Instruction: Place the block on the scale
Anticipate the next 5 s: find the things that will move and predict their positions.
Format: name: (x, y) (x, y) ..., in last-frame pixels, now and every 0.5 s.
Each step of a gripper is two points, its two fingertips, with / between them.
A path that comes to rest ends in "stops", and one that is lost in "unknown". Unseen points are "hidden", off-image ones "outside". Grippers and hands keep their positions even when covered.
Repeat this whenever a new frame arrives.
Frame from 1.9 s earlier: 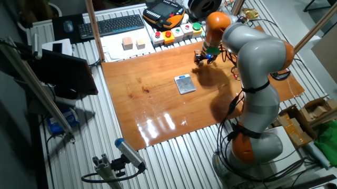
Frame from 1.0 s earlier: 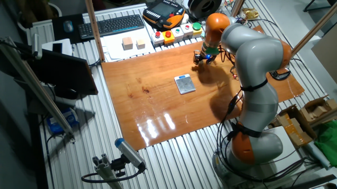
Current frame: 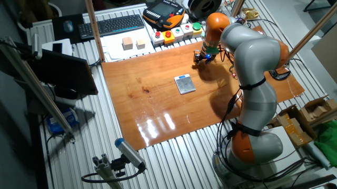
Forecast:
small wooden block: (201, 63) (201, 63) (201, 63) (200, 64) (199, 66) (196, 70) (193, 74) (191, 77) (189, 80) (187, 81) (186, 82)
black robot gripper: (196, 64)/(206, 63) (198, 64)/(205, 63) (198, 64)/(204, 64) (198, 64)/(204, 64) (196, 67)/(202, 67) (193, 71)/(199, 71) (191, 75)/(197, 74) (188, 78)/(194, 77) (186, 81)/(192, 80) (184, 82)/(190, 81) (183, 82)/(189, 82)

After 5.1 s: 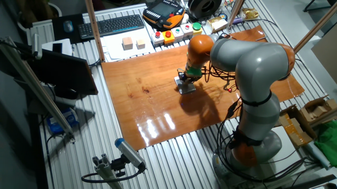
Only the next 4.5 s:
black robot gripper: (183, 82)/(189, 82) (183, 83)/(189, 82) (183, 83)/(189, 82) (183, 83)/(189, 82) (181, 83)/(192, 83) (181, 80)/(193, 80) (188, 75)/(196, 75) (193, 72)/(199, 72) (198, 69)/(202, 69) (200, 68)/(204, 68)

